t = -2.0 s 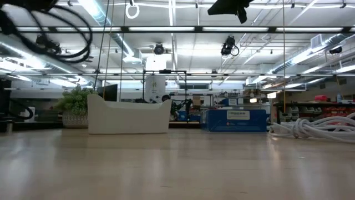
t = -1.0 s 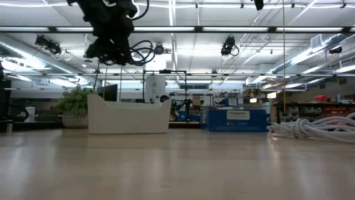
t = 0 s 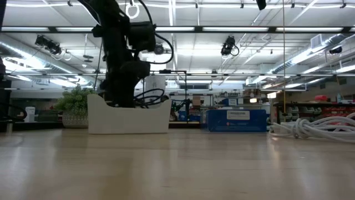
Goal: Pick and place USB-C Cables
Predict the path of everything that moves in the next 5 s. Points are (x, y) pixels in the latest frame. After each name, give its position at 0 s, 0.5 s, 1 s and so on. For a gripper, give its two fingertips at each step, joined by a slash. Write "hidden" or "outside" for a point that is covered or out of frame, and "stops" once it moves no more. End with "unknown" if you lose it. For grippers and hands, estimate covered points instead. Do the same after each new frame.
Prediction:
black coiled cable: (135, 99) (132, 112) (130, 117) stops
white bundled cable: (315, 128) (315, 128) (315, 128) (315, 128) (315, 128) (315, 128) (314, 128) (291, 103) (258, 67) hidden hidden
robot's left gripper: (126, 110)/(130, 109) (118, 121)/(123, 120) (124, 103)/(132, 99) (150, 76)/(156, 68) (157, 46)/(162, 35) (160, 36)/(164, 24) (160, 36)/(164, 24) (162, 33)/(165, 20) (170, 16)/outside outside outside
robot's right gripper: outside outside outside (241, 29)/(242, 30) (251, 63)/(259, 72) (282, 108)/(294, 111) (299, 134)/(305, 131) (276, 115)/(279, 115) (218, 18)/(220, 23) outside outside

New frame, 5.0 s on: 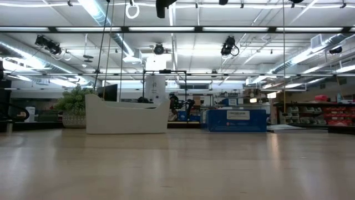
white bundled cable: hidden hidden hidden hidden (137, 57) (127, 86) hidden hidden hidden hidden hidden
white plastic bin: (127, 116) (127, 116) (127, 116) (127, 116) (127, 116) (126, 116) (123, 116) (120, 116) stops
robot's left gripper: outside outside outside outside (138, 59)/(138, 58) (118, 100)/(119, 99) (113, 111)/(115, 112) (129, 92)/(134, 91) (116, 113)/(116, 113) (130, 86)/(130, 86) (126, 59)/(126, 59)

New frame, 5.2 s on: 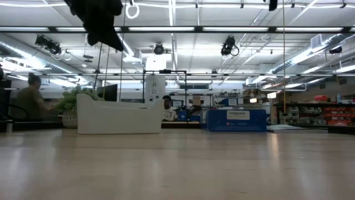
robot's left gripper: (122, 50)/(122, 50) (110, 14)/(110, 14) outside outside (92, 21)/(92, 21) (98, 47)/(98, 47) (98, 58)/(98, 58) (98, 65)/(98, 65) (99, 62)/(99, 62) stops
robot's right gripper: outside outside/(266, 2) outside/(284, 5) (290, 3)/(291, 11) (277, 30)/(277, 35) (271, 51)/(271, 53) (270, 61)/(271, 61) stops

